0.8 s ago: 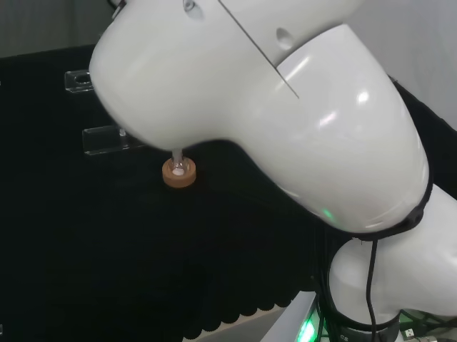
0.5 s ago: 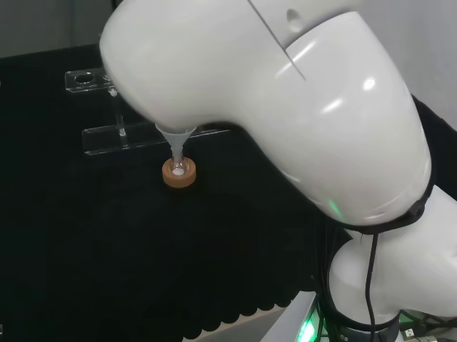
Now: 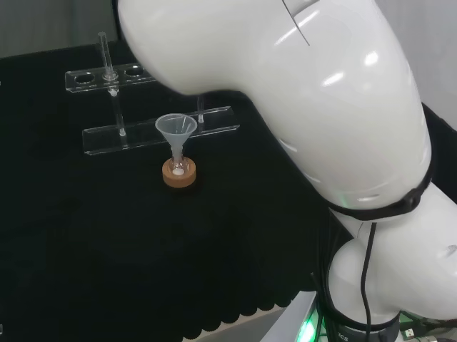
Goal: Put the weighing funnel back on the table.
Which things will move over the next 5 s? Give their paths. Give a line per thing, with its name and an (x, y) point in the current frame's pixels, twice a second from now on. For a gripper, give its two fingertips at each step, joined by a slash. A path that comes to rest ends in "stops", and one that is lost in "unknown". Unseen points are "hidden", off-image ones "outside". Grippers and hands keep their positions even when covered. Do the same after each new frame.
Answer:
clear glass weighing funnel: hidden (245, 86) (247, 93) (248, 107) (248, 116) (251, 122) (255, 129) (256, 135) (258, 140) (258, 144) (258, 145)
robot gripper: (248, 86)/(245, 75) (253, 90)/(251, 79) (258, 99)/(255, 87) (260, 113)/(257, 101) (261, 122)/(258, 111) (262, 128)/(260, 116) (266, 135)/(263, 123) (268, 140)/(265, 128) (269, 145)/(266, 134) (270, 149)/(267, 137) (269, 150)/(266, 139)

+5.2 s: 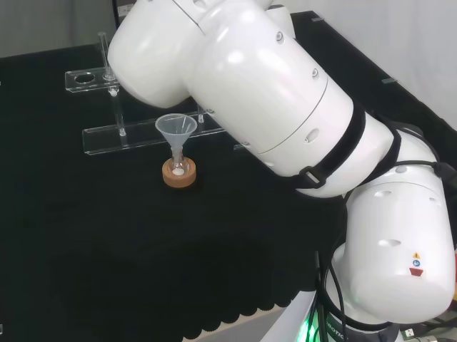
robot gripper: (268, 150)/(266, 139) (266, 151)/(264, 140) (266, 151)/(264, 140) (268, 151)/(265, 139) (270, 150)/(266, 139) (270, 154)/(262, 135) (273, 159)/(261, 130) (293, 154)/(276, 126) (320, 147)/(298, 122) (341, 138)/(315, 115) (353, 135)/(323, 116)

